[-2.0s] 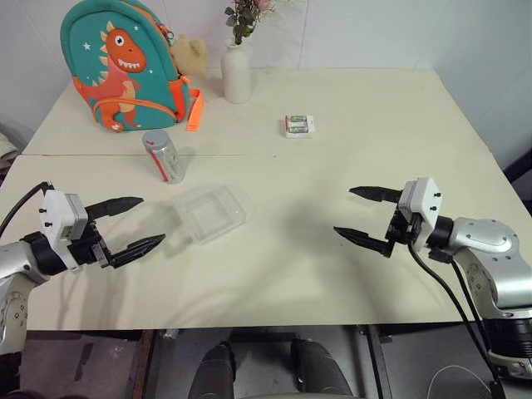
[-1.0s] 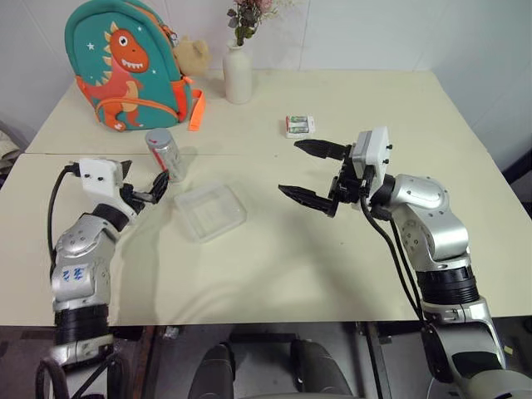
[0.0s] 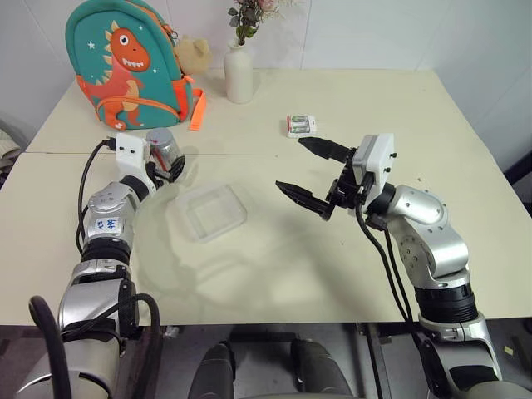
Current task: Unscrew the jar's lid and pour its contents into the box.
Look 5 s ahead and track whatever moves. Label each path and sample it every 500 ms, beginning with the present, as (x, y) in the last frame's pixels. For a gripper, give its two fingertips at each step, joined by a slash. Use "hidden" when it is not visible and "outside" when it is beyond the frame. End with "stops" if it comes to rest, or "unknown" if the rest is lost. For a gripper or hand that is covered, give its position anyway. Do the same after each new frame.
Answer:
silver jar with red stripe: (167, 155) (176, 171) (188, 189) (204, 205) (210, 208) (216, 211) (221, 213) (224, 215) (229, 213) (237, 215) (247, 224)
grey lid with red mark: (159, 137) (169, 150) (181, 167) (198, 182) (205, 185) (211, 187) (217, 190) (221, 194) (225, 192) (233, 195) (245, 205)
left gripper: (153, 147)/(184, 155) (168, 164)/(191, 175) (185, 183)/(202, 198) (204, 199)/(219, 216) (210, 201)/(224, 219) (217, 203)/(230, 222) (223, 204)/(234, 224) (225, 207)/(236, 229) (228, 204)/(241, 226) (236, 206)/(249, 229) (246, 212)/(256, 240)
right gripper: (298, 140)/(275, 181) (272, 147)/(252, 191) (239, 154)/(223, 203) (211, 160)/(200, 211) (206, 162)/(197, 207) (202, 164)/(194, 203) (199, 156)/(192, 200) (205, 168)/(198, 212) (205, 173)/(201, 210) (209, 180)/(214, 211) (215, 196)/(229, 230)

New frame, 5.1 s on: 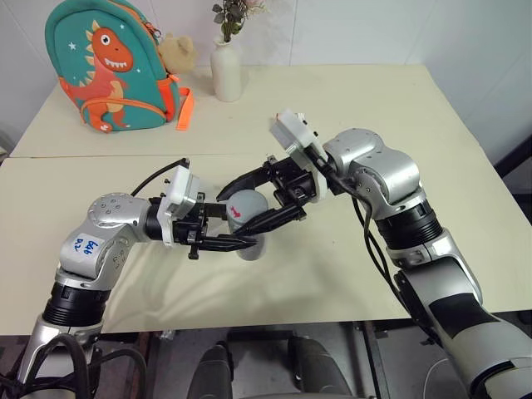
silver jar with red stripe: (249, 225) (237, 220) (239, 212) (240, 207) (239, 202) (239, 193) (239, 183) (238, 175) (234, 167) (237, 170) (236, 171)
grey lid with red mark: (247, 207) (233, 200) (235, 192) (239, 185) (252, 178) (248, 166) (244, 154) (240, 145) (236, 140) (231, 147) (229, 150)
left gripper: (248, 214)/(258, 242) (236, 209)/(247, 236) (238, 203)/(250, 227) (238, 196)/(250, 219) (232, 188)/(246, 211) (230, 179)/(247, 202) (229, 170)/(248, 192) (226, 162)/(246, 183) (223, 155)/(242, 175) (231, 162)/(248, 181) (232, 164)/(248, 184)
right gripper: (216, 199)/(232, 234) (224, 170)/(235, 215) (209, 159)/(209, 206) (211, 156)/(210, 201) (242, 154)/(238, 194) (247, 138)/(241, 176) (252, 123)/(245, 158) (243, 123)/(230, 156) (247, 136)/(227, 162) (238, 136)/(218, 160) (237, 139)/(218, 164)

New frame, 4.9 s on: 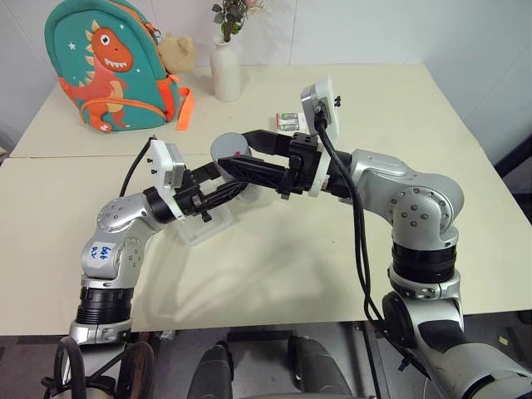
silver jar with red stripe: (238, 170) (230, 178) (232, 189) (232, 192) (232, 195) (232, 196) (235, 199) stops
grey lid with red mark: (230, 148) (223, 156) (225, 165) (226, 169) (227, 172) (227, 173) (231, 176) stops
left gripper: (233, 163)/(249, 182) (227, 170)/(240, 192) (230, 181)/(246, 200) (230, 184)/(245, 204) (230, 187)/(244, 207) (229, 188)/(244, 209) (233, 190)/(247, 211) stops
right gripper: (236, 136)/(216, 160) (239, 147)/(224, 183) (221, 144)/(211, 182) (239, 142)/(231, 178) (256, 141)/(251, 174) (258, 139)/(261, 179) (214, 154)/(213, 198) (223, 148)/(219, 190) (224, 149)/(224, 192) (217, 152)/(219, 197) (216, 151)/(215, 193)

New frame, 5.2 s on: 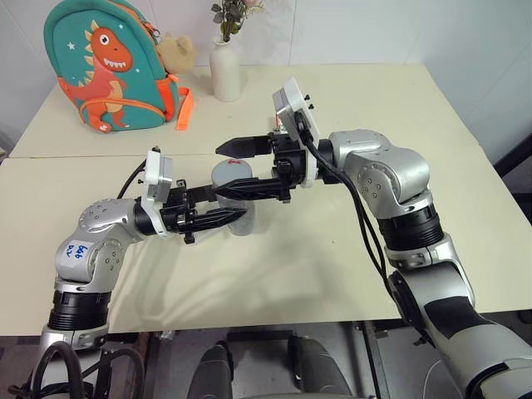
silver jar with red stripe: (236, 198) (236, 198) (236, 198) (236, 198) (236, 198) (234, 197) (230, 194) (225, 190) (203, 179) (160, 170) (131, 177)
grey lid with red mark: (232, 175) (232, 174) (233, 174) (233, 175) (232, 174) (260, 155) (311, 163) (317, 209) (315, 215) stops
left gripper: (234, 190)/(248, 210) (234, 190)/(248, 210) (234, 190)/(248, 210) (234, 190)/(249, 210) (234, 190)/(249, 210) (232, 189)/(247, 209) (228, 186)/(241, 205) (222, 182)/(236, 200) (200, 172)/(216, 190) (156, 163)/(175, 180) (127, 167)/(146, 185)
right gripper: (215, 150)/(214, 190) (224, 150)/(224, 190) (233, 150)/(236, 190) (231, 152)/(235, 192) (220, 157)/(223, 192) (249, 143)/(248, 165) (305, 153)/(298, 170) (320, 194)/(305, 215) (305, 173)/(293, 205) (276, 142)/(271, 187) (258, 130)/(255, 181)

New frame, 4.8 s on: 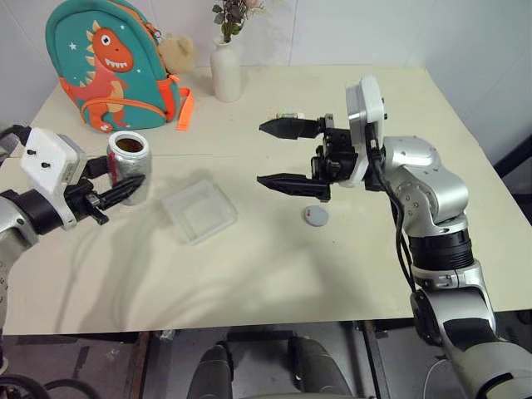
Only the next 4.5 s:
silver jar with red stripe: (130, 167) (133, 192) (141, 192) (158, 169) (175, 145) (136, 141) (83, 160) (101, 181) (103, 187) (106, 187)
left gripper: (125, 160)/(145, 175) (130, 177)/(148, 199) (143, 178)/(160, 198) (161, 162)/(176, 171) (179, 147)/(191, 144) (135, 141)/(151, 137) (72, 156)/(97, 157) (88, 178)/(115, 178) (93, 192)/(132, 202) (111, 199)/(148, 233)
right gripper: (258, 127)/(256, 179) (256, 136)/(253, 184) (260, 169)/(263, 214) (259, 163)/(257, 207) (257, 157)/(252, 199) (257, 159)/(252, 201) (258, 164)/(254, 205) (253, 162)/(250, 206) (264, 165)/(261, 209) (285, 170)/(283, 214)

